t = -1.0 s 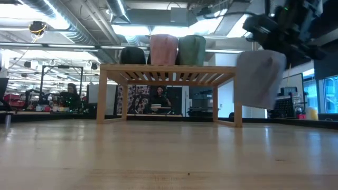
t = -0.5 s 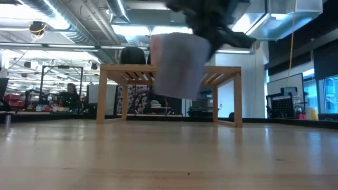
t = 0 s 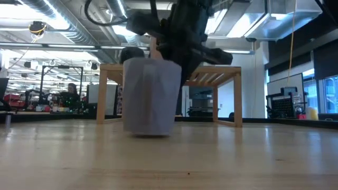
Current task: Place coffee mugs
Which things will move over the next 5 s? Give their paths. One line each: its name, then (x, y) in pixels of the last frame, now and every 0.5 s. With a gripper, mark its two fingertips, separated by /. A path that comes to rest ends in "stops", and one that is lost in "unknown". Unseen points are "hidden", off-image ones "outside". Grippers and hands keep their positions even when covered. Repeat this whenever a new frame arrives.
lavender faceted mug: (152, 97) (149, 100) (149, 100) (149, 100) (149, 100) (147, 100) (143, 95) (141, 66) (140, 38) (137, 20) (131, 43)
robot's left gripper: outside outside (104, 7)/outside (135, 23)/(139, 18) (127, 69)/(136, 63) (120, 81)/(130, 78) (126, 94)/(128, 93) (128, 69)/(129, 69) outside (130, 20)/(130, 19) (121, 42)/(121, 42)
robot's right gripper: (166, 92)/(167, 93) (160, 93)/(171, 96) outside (303, 16)/(297, 25) (327, 41)/(320, 50) (320, 39)/(313, 48) (312, 39)/(306, 47) (307, 39)/(302, 47) (303, 39)/(299, 46) (306, 39)/(301, 46) (302, 38)/(298, 46)

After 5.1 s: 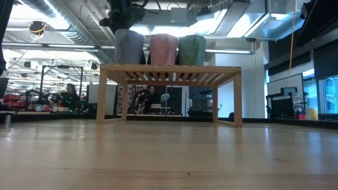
robot's left gripper: (122, 46)/(123, 46) (128, 48)/(128, 48) (127, 48)/(129, 48) (127, 37)/(131, 35) outside outside outside (100, 16)/(99, 14) (87, 24)/(86, 23) (78, 38)/(77, 37) (79, 41)/(78, 40)
robot's right gripper: (302, 38)/(298, 46) (302, 38)/(298, 46) (301, 33)/(297, 42) (305, 33)/(300, 43) (307, 33)/(302, 43) (286, 1)/(283, 9) (278, 1)/(278, 1) (279, 18)/(278, 20) (281, 31)/(280, 32) (283, 29)/(282, 30) (277, 34)/(277, 35)

